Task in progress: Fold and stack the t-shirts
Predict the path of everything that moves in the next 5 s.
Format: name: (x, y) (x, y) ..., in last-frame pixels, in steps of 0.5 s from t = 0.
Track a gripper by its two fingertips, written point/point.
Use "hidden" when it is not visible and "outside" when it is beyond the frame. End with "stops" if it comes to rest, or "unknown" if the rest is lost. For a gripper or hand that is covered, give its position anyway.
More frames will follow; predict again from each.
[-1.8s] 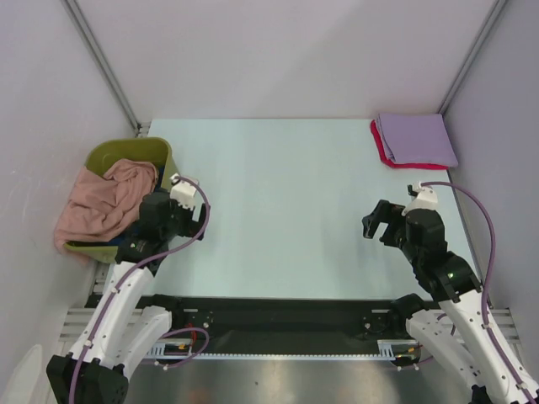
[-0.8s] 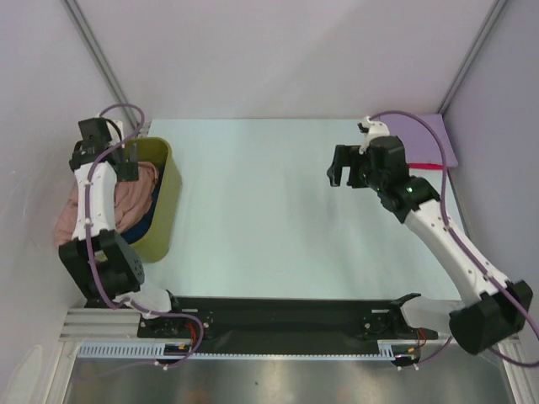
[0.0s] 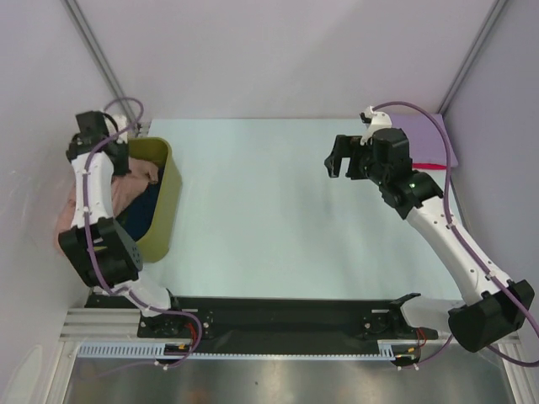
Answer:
pink printed t-shirt: (103, 198) (250, 173) (307, 211) (301, 226) (300, 226) (302, 221) (292, 210) (265, 199) (278, 207) stops
robot's left gripper: (123, 174)/(123, 174) (217, 96)/(217, 96) (289, 177)/(289, 177) (241, 158)/(255, 164) (257, 223)/(267, 244) (258, 227)/(258, 227) (174, 108)/(174, 108) (113, 38)/(113, 38) (265, 113)/(272, 118) (275, 172)/(285, 186) (251, 248)/(255, 270)
robot's right gripper: (326, 162)/(355, 160) (323, 134)/(352, 131) (355, 151)/(386, 154) (347, 188)/(363, 188) (335, 206)/(354, 208) (336, 208)/(336, 208) (331, 151)/(331, 151) (308, 174)/(308, 174) (362, 214)/(362, 214) (381, 215)/(394, 227) (366, 243)/(381, 253)

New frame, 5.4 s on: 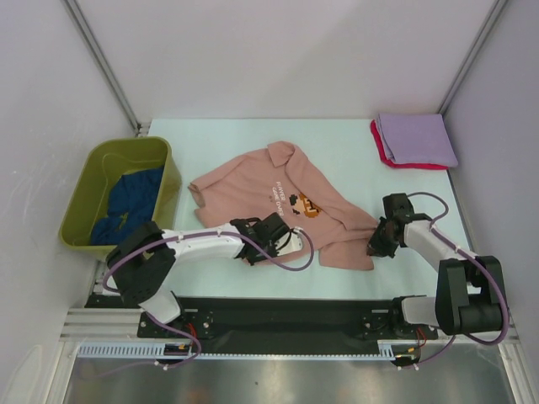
pink printed t-shirt: (276, 209) (276, 209) (278, 198) (294, 174) (294, 196) (289, 201) (289, 201) (299, 195) (303, 176) (295, 150) (295, 102)
robot's left gripper: (255, 249)/(256, 254) (257, 251)/(259, 270) (242, 225)/(242, 225) (210, 175)/(210, 175) (230, 186)/(233, 197) (239, 233)/(243, 248) (234, 233)/(237, 240) (213, 223)/(213, 223) (146, 119)/(146, 119) (151, 61)/(151, 61) (162, 36)/(162, 36)
robot's right gripper: (369, 253)/(369, 253) (369, 240)/(369, 240) (376, 209)/(376, 209) (406, 141)/(406, 141) (381, 172)/(381, 172) (379, 183)/(379, 183) (387, 182)/(387, 182) (399, 184)/(399, 184) (455, 101)/(455, 101) (451, 47)/(451, 47) (405, 31)/(405, 31)

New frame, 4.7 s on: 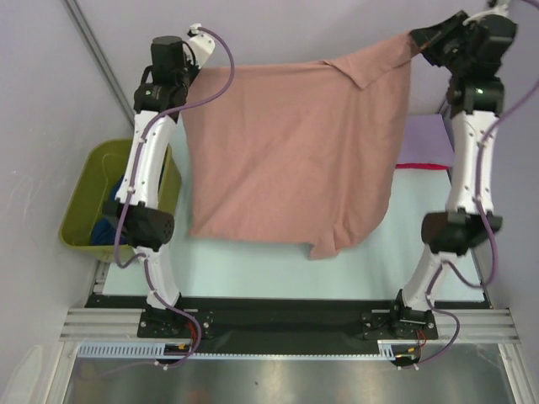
pink printed t-shirt: (295, 147) (295, 62) (312, 117) (295, 192) (293, 185) (293, 179) (293, 178) (293, 178) (294, 176) (293, 177) (298, 190)
robot's left gripper: (173, 72)/(173, 72) (145, 7)/(145, 7) (189, 153)/(189, 153) (191, 240)/(191, 240) (194, 204)/(194, 204) (195, 188)/(195, 188) (189, 176)/(197, 184) (200, 216)/(204, 227) (202, 216)/(202, 216) (201, 217)/(201, 217) (202, 223)/(202, 223)
robot's right gripper: (415, 32)/(415, 32) outside (403, 144)/(403, 144) (388, 236)/(388, 236) (379, 204)/(379, 204) (371, 180)/(371, 180) (372, 163)/(385, 172) (372, 210)/(383, 217) (386, 205)/(386, 205) (380, 208)/(394, 218) (394, 233)/(394, 233)

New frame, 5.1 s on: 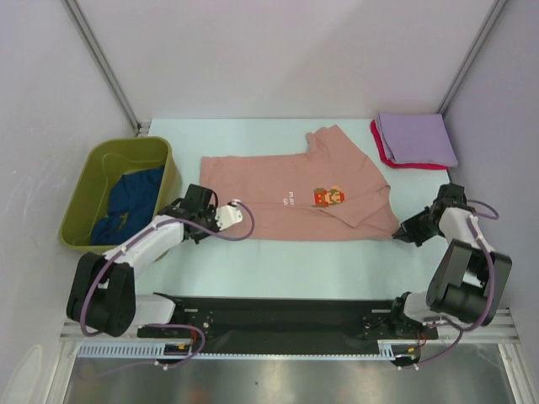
pink printed t-shirt: (300, 194) (303, 220) (303, 220) (303, 220) (303, 220) (302, 221) (300, 228) (300, 239) stops
robot's left gripper: (204, 231)/(204, 231) (199, 255)/(202, 268) (193, 168)/(207, 176) (196, 175)/(211, 179) (197, 179)/(210, 182) (210, 184)/(210, 184) (200, 187)/(200, 187) (198, 227)/(198, 227) (198, 220)/(198, 220) stops
robot's right gripper: (395, 236)/(395, 236) (404, 264)/(407, 273) (394, 154)/(417, 171) (354, 146)/(366, 148) (346, 161)/(361, 162) (350, 162)/(350, 162) (370, 187)/(370, 187) (374, 240)/(374, 240) (381, 235)/(381, 235) (374, 230)/(392, 236) (341, 212)/(354, 215)

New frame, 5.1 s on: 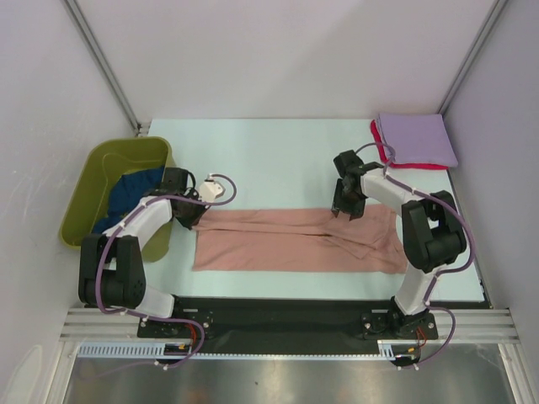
robot's left gripper: (196, 222)/(197, 223) (196, 219)/(196, 219) (198, 181)/(198, 181) (197, 224)/(197, 224) (192, 215)/(198, 226) (235, 197)/(241, 208) (333, 222)/(334, 235) (351, 239)/(351, 245) (346, 245)/(346, 245) (330, 236)/(330, 236) (317, 240)/(317, 240)
robot's right gripper: (338, 215)/(350, 218) (345, 218)/(345, 218) (352, 188)/(352, 188) (349, 214)/(349, 214) (328, 244)/(339, 243) (380, 205)/(391, 213) (378, 211)/(387, 222) (374, 214)/(380, 222) (378, 218)/(379, 219) (378, 234)/(378, 234) (366, 255)/(366, 255)

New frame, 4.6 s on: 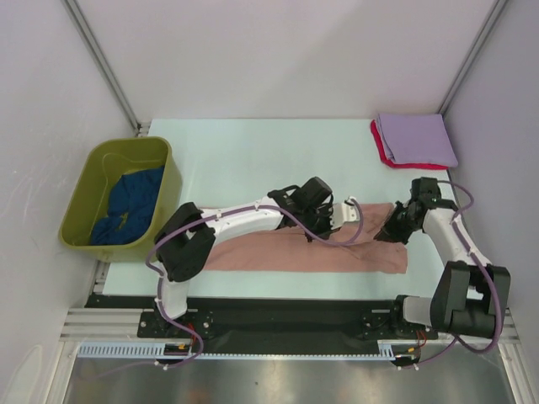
robot's left gripper: (328, 238)/(328, 238) (317, 238)/(317, 238) (322, 216)/(322, 216) (318, 208)/(320, 212) (311, 204)/(317, 214) (282, 215)/(289, 228) (236, 216)/(245, 228) (224, 220)/(233, 232) (210, 201)/(221, 213) (195, 202)/(207, 211) (206, 218)/(206, 218)
robot's right gripper: (376, 238)/(376, 238) (367, 254)/(367, 254) (373, 227)/(373, 227) (372, 216)/(380, 222) (369, 224)/(380, 233) (361, 235)/(368, 241) (369, 242)/(369, 242) (377, 247)/(377, 247) (387, 237)/(403, 251) (391, 255)/(401, 272) (396, 264)/(396, 264)

